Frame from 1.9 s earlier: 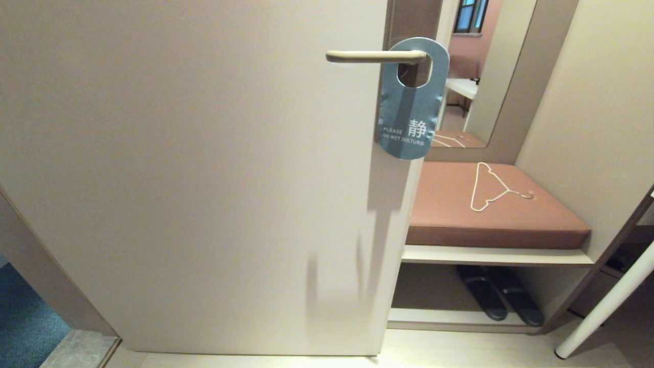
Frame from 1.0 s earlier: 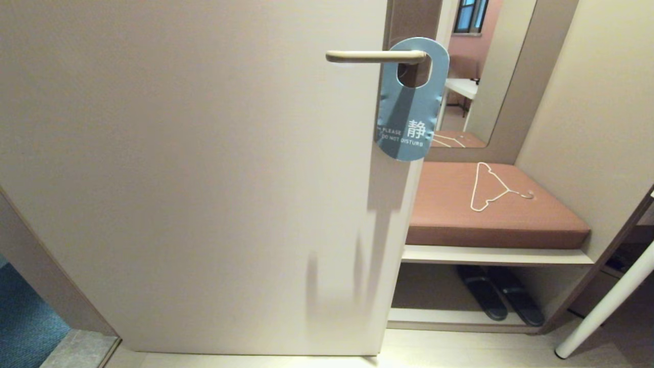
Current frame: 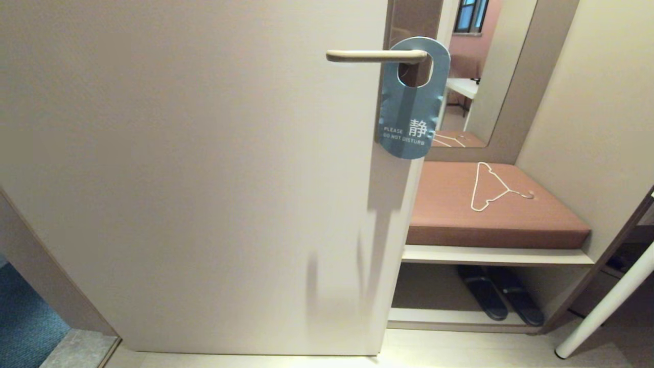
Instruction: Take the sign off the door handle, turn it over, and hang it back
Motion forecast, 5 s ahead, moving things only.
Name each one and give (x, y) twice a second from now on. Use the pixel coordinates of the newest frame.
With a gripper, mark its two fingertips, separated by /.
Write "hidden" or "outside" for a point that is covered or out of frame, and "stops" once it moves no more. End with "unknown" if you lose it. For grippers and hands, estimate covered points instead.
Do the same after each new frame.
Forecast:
robot's right gripper: outside (558, 119)/(559, 119) (508, 133)/(511, 131) (477, 146)/(488, 136) (439, 143)/(453, 125) (421, 134)/(439, 115) (403, 127)/(422, 111) (391, 128)/(412, 112) (382, 131)/(403, 113) (388, 126)/(398, 117) (397, 120)/(397, 120)

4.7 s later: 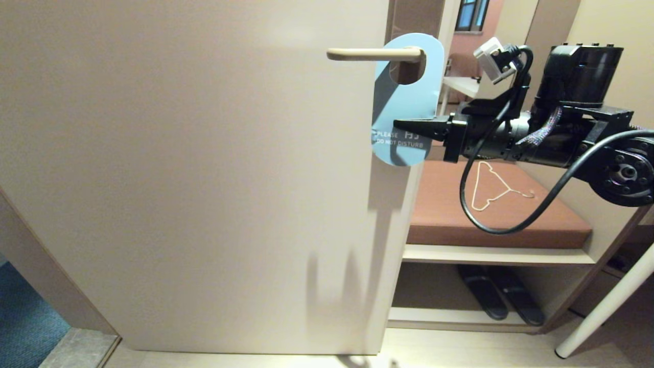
blue do-not-disturb sign: (408, 99) (403, 98) (398, 97) (391, 91) (379, 85) (368, 90) (352, 91) (340, 92) (331, 92) (329, 88) (330, 95)
robot's right gripper: (394, 120)/(395, 119) (399, 120)/(399, 119) (387, 120)/(388, 119) (381, 107)/(382, 107) (368, 104)/(369, 104) (358, 110)/(360, 109) (343, 109)/(345, 109) (332, 110)/(333, 110) (322, 111)/(324, 110) (320, 110)/(321, 110) (325, 120)/(326, 120)

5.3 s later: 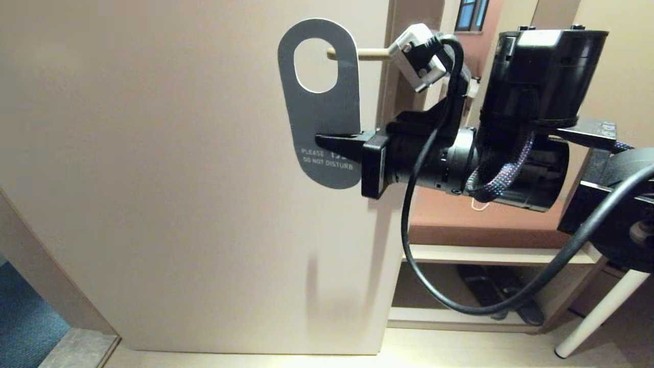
blue do-not-disturb sign: (321, 104) (306, 91) (305, 143) (308, 178) (305, 180) (303, 172) (288, 171) (283, 169) (282, 171) (280, 176) (279, 180)
robot's left gripper: outside outside outside outside outside outside (144, 342)/(144, 343) (205, 319)/(206, 320) (204, 291)/(213, 304) (209, 253)/(231, 272) (220, 229)/(249, 245)
robot's right gripper: (315, 134)/(316, 133) (297, 124)/(298, 123) (301, 170)/(302, 169) (306, 211)/(307, 210) (302, 210)/(303, 209) (300, 204)/(301, 202) (285, 206)/(285, 204) (281, 204)/(282, 203) (280, 208)/(281, 206) stops

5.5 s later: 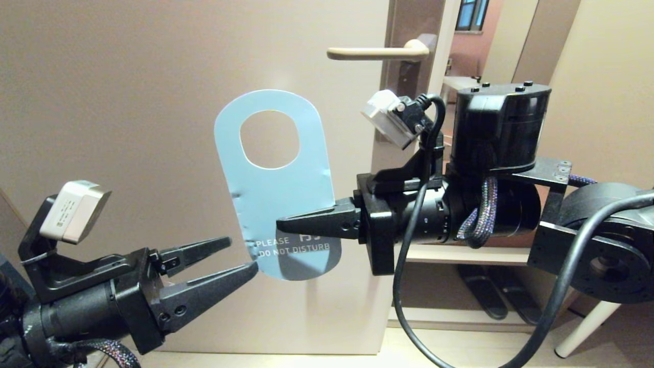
blue do-not-disturb sign: (277, 185) (271, 181) (262, 178) (252, 179) (250, 189) (251, 196) (250, 184) (240, 188) (236, 187) (236, 184) (218, 180)
robot's left gripper: (227, 243)/(255, 268) (241, 241)/(267, 265) (255, 240)/(283, 263) (265, 237)/(295, 260) (268, 241)/(299, 266) (267, 240)/(297, 266) (265, 244)/(295, 271) (266, 241)/(295, 269) (267, 245)/(297, 275) (269, 253)/(284, 269) (275, 260)/(276, 261)
robot's right gripper: (274, 221)/(275, 219) (268, 224)/(269, 223) (259, 215)/(260, 213) (247, 224)/(248, 223) (247, 232)/(248, 230) (245, 234)/(246, 232) (240, 218)/(241, 218) (231, 227)/(232, 226) (227, 230)/(228, 229) (230, 234)/(231, 233) (220, 246)/(221, 245)

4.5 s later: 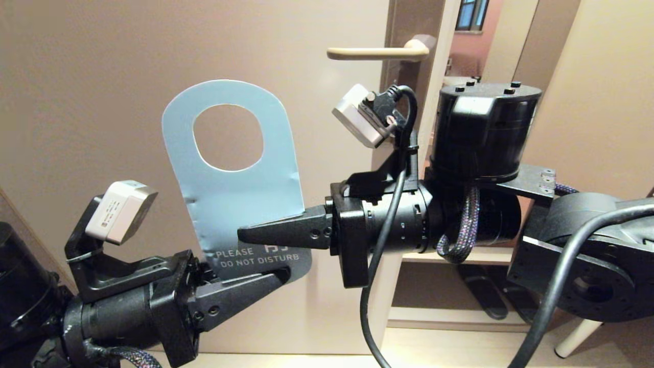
blue do-not-disturb sign: (237, 184) (219, 180) (216, 181) (213, 192) (213, 214) (215, 211) (220, 211) (221, 212) (221, 210) (220, 209) (217, 201)
robot's left gripper: (269, 253)/(285, 270) (275, 260)/(276, 261) (274, 259)/(275, 260) (270, 273)/(271, 275) (262, 302)/(263, 305) (260, 307)/(261, 308) (254, 293)/(267, 318) (255, 273)/(274, 307) (259, 246)/(280, 274) (258, 255)/(281, 285) (259, 256)/(282, 288)
robot's right gripper: (229, 234)/(230, 232) (220, 246)/(222, 244) (219, 248)/(221, 247) (219, 250)/(220, 248) (219, 249)/(220, 248) (219, 244)/(221, 243) (219, 244)/(221, 242) (219, 244)/(221, 243) (219, 242)/(220, 241) (219, 241)/(220, 240) (215, 236)/(217, 234)

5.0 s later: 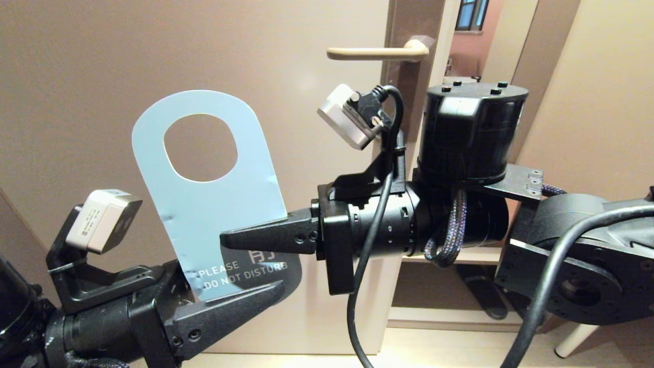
blue do-not-disturb sign: (217, 201) (218, 205) (221, 202) (224, 199) (224, 196) (221, 207) (209, 210) (193, 204) (178, 196) (160, 193) (151, 199)
robot's left gripper: (259, 256)/(282, 288) (259, 254)/(282, 286) (264, 258)/(273, 270) (266, 258)/(267, 258) (265, 256)/(266, 257) (263, 263)/(264, 264) (246, 264)/(247, 265) (234, 257)/(234, 257) (221, 247)/(222, 247) (208, 246)/(209, 247) (197, 248)/(198, 249)
robot's right gripper: (215, 236)/(217, 234) (216, 239)/(217, 237) (215, 239)/(217, 238) (215, 241)/(216, 239) (205, 253)/(223, 235) (215, 245)/(249, 211) (295, 191)/(322, 172) (378, 159)/(399, 151) (461, 161)/(462, 160) (558, 209)/(559, 208) (621, 296)/(622, 296)

